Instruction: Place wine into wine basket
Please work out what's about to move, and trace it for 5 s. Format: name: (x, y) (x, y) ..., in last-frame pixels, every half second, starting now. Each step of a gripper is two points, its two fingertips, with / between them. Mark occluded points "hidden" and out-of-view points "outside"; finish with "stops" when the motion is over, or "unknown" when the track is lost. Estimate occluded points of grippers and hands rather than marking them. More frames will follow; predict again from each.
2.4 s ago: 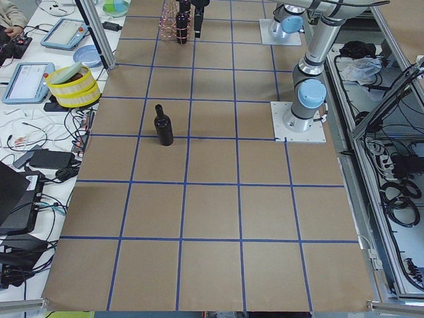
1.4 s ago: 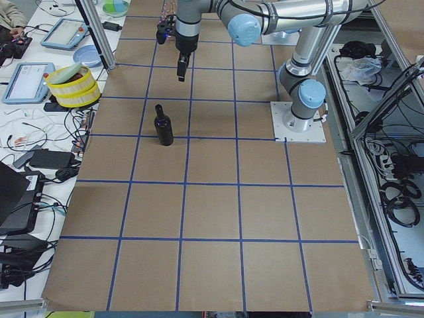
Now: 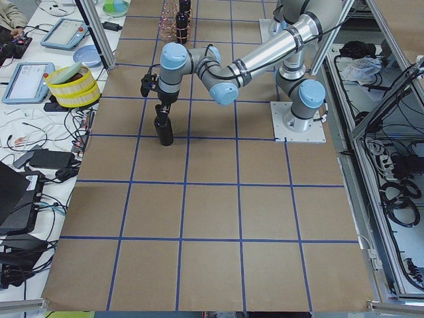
dark wine bottle: (164, 127) (164, 127) (164, 127) (164, 127) (164, 127) (164, 127) (164, 127) (164, 124) (165, 118) (168, 112) (187, 88)
robot's left gripper: (163, 122)/(167, 106) (161, 124)/(164, 107) (159, 124)/(163, 107) (158, 122)/(162, 106) (159, 125)/(162, 110) (158, 121)/(161, 109) (158, 119)/(161, 108) (158, 118)/(161, 110) (159, 116)/(160, 111) (163, 99)/(164, 94) (180, 58)/(181, 53)

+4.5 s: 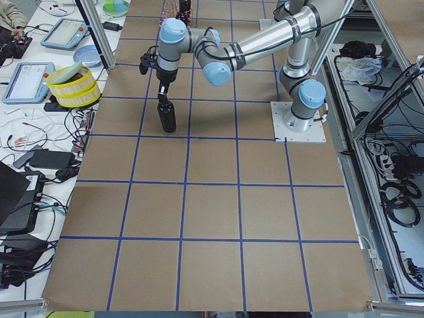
dark wine bottle: (166, 113) (185, 89) (204, 65) (215, 53) (216, 54) (217, 54) (219, 55) (221, 56) stops
robot's left gripper: (162, 101)/(163, 96) (178, 61)/(179, 56) (204, 41)/(205, 36) (215, 39)/(216, 35) (214, 41)/(215, 37) (215, 41)/(216, 37) (218, 41)/(219, 37) (220, 43)/(220, 39) (220, 44)/(221, 40) (221, 45)/(221, 39) (218, 43)/(219, 35)

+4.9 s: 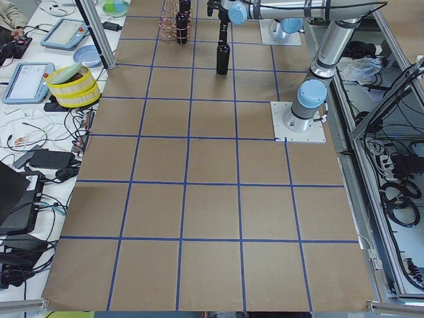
dark wine bottle: (223, 56) (223, 56) (223, 56) (223, 56) (223, 56) (223, 56) (223, 56) (223, 56) (221, 52) (215, 41) (208, 23)
robot's left gripper: (220, 44)/(220, 36) (209, 36)/(209, 27) (200, 41)/(201, 31) (201, 42)/(203, 32) (201, 45)/(204, 32) stops
robot's right gripper: outside outside (208, 1)/outside (217, 31)/(218, 20) (223, 41)/(224, 29) (225, 45)/(225, 35) (222, 43)/(223, 36) (222, 42)/(222, 36) (221, 41)/(221, 37) (215, 20)/(215, 17) outside

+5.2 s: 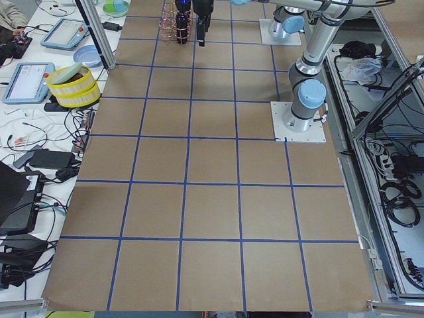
dark wine bottle: (205, 17) (191, 6) (185, 6) (184, 9) (184, 12) (184, 15) stops

